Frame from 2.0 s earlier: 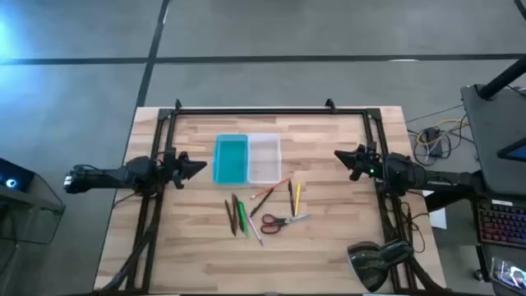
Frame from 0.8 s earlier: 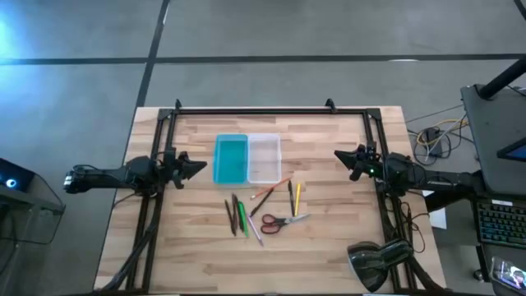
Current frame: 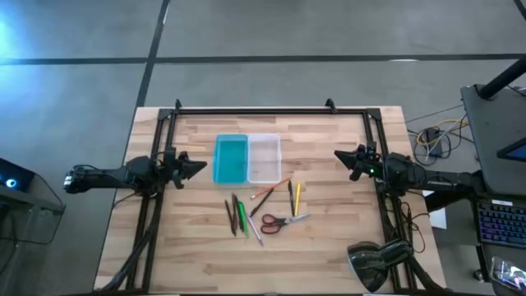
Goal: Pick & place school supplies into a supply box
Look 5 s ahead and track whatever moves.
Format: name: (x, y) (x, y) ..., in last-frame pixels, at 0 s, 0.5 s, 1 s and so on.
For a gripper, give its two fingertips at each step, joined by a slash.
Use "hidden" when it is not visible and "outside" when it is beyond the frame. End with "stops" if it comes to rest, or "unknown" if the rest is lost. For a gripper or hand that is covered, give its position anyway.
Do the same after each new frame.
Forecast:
robot's left gripper: (205, 164)/(205, 164) (205, 164)/(205, 164) (205, 164)/(205, 164) (205, 164)/(205, 164) (205, 164)/(205, 164) (205, 164)/(205, 164) (205, 164)/(205, 164) (201, 153)/(201, 153) (199, 150)/(199, 150) (206, 165)/(206, 165) (208, 169)/(208, 169)
robot's right gripper: (334, 152)/(334, 152) (334, 152)/(334, 152) (334, 152)/(334, 152) (334, 152)/(334, 152) (334, 152)/(334, 152) (334, 152)/(334, 152) (341, 141)/(341, 141) (348, 136)/(348, 136) (328, 140)/(328, 140) (298, 176)/(298, 175) (286, 208)/(287, 197)

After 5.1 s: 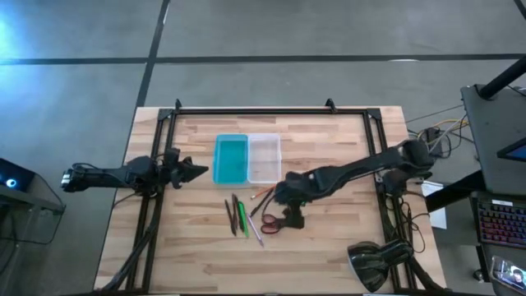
red-handled scissors: (280, 222) (280, 222) hidden hidden hidden hidden hidden hidden hidden (261, 163) (260, 156)
robot's right gripper: (283, 213)/(283, 201) (271, 226)/(270, 214) (270, 225)/(269, 213) (270, 225)/(269, 215) (270, 227)/(269, 217) (269, 232)/(268, 222) (270, 232)/(268, 222) (272, 227)/(271, 224) (269, 218)/(270, 215) (258, 157)/(260, 156) (255, 140)/(258, 140)

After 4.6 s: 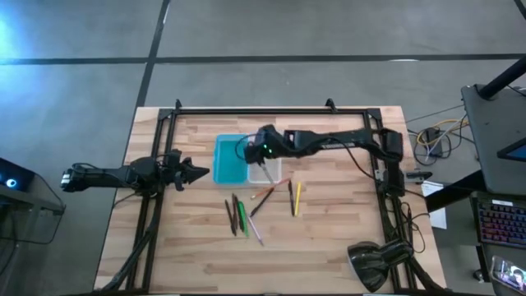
red-handled scissors: (261, 163) (260, 155) (260, 150) stops
yellow pencil: (298, 199) (298, 199) (298, 199) (298, 199) (298, 199) (298, 199) (298, 199) (298, 199) (299, 199) (306, 199) (286, 176)
robot's right gripper: (255, 150)/(257, 149) (255, 138)/(258, 137) (255, 127)/(258, 126) (254, 134)/(256, 133) (255, 140)/(261, 136) (270, 153)/(277, 147) (295, 191)/(305, 188) (293, 192)/(305, 191) (298, 192)/(307, 192) (306, 193)/(310, 193) (293, 174)/(294, 174)

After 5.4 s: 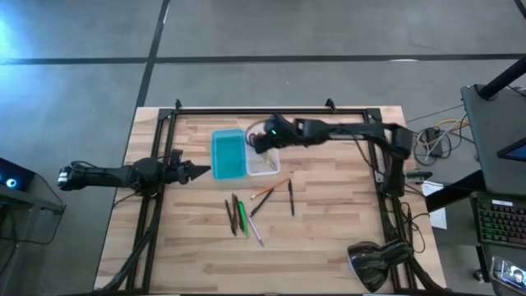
yellow pencil: (264, 152) (263, 154) (254, 157) stops
robot's left gripper: (211, 169)/(211, 169) (210, 165)/(210, 165) (210, 165)/(210, 165) (210, 165)/(210, 165) (210, 165)/(210, 165) (212, 170)/(212, 170) (216, 173)/(217, 173) (237, 181)/(240, 186) (254, 193)/(256, 198) stops
robot's right gripper: (264, 141)/(265, 141) (259, 148)/(260, 148) (253, 142)/(260, 136) (271, 167)/(273, 157) (288, 188)/(288, 179) (295, 183)/(299, 177) (294, 180)/(298, 175) (295, 182)/(299, 175) (294, 175)/(297, 172) (287, 176)/(291, 175) (285, 176)/(289, 175)

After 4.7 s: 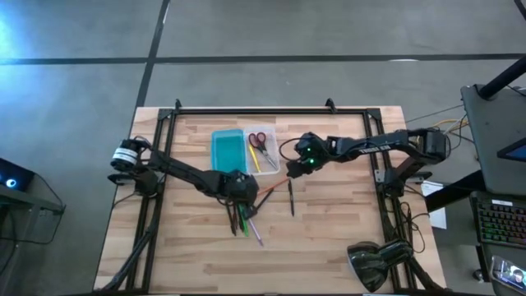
orange pencil: (271, 188) (271, 188) (271, 188) (271, 188) (271, 188) (271, 188) (271, 187) (271, 186) (269, 183) (264, 170) (258, 156)
robot's left gripper: (254, 194)/(256, 200) (256, 191)/(258, 196) (257, 191)/(260, 196) (257, 191)/(260, 195) (257, 190)/(260, 195) (257, 190)/(260, 195) (258, 190)/(260, 195) (258, 189)/(260, 194) (259, 191)/(259, 192) (257, 186)/(257, 186) (258, 166)/(258, 166)
robot's right gripper: (287, 175)/(291, 174) (285, 176)/(289, 175) (287, 177)/(290, 177) (286, 177)/(289, 177) (287, 177)/(288, 177) (287, 179)/(289, 178) (288, 179)/(289, 179) (288, 179)/(289, 179) (288, 177)/(289, 177) (289, 154)/(291, 153) (294, 151)/(296, 151)

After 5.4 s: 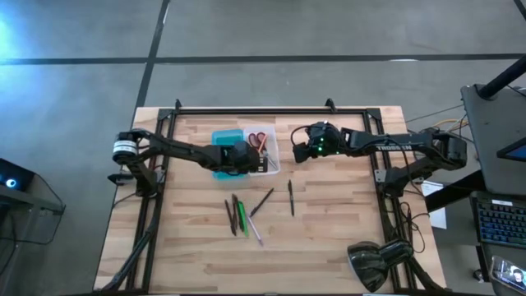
black pen: (291, 198) (291, 198) (291, 198) (291, 198) (291, 198) (287, 187) (280, 169) (274, 150) (264, 151) (268, 151) hidden
robot's left gripper: (258, 164)/(258, 164) (257, 161)/(258, 161) (256, 163)/(257, 164) (246, 166)/(247, 167) (228, 167)/(229, 168) (223, 166)/(224, 167) (224, 165)/(225, 166) (224, 164)/(225, 165) (224, 163)/(225, 164) (222, 176)/(223, 177) (219, 199)/(221, 199)
robot's right gripper: (294, 151)/(296, 150) (294, 150)/(296, 149) (300, 166)/(303, 165) (294, 187)/(302, 186) (283, 194)/(293, 190) (289, 191)/(295, 189) (295, 187)/(296, 187) (272, 144)/(273, 144) (257, 146)/(259, 145) (260, 152)/(266, 146) (282, 163)/(290, 157)

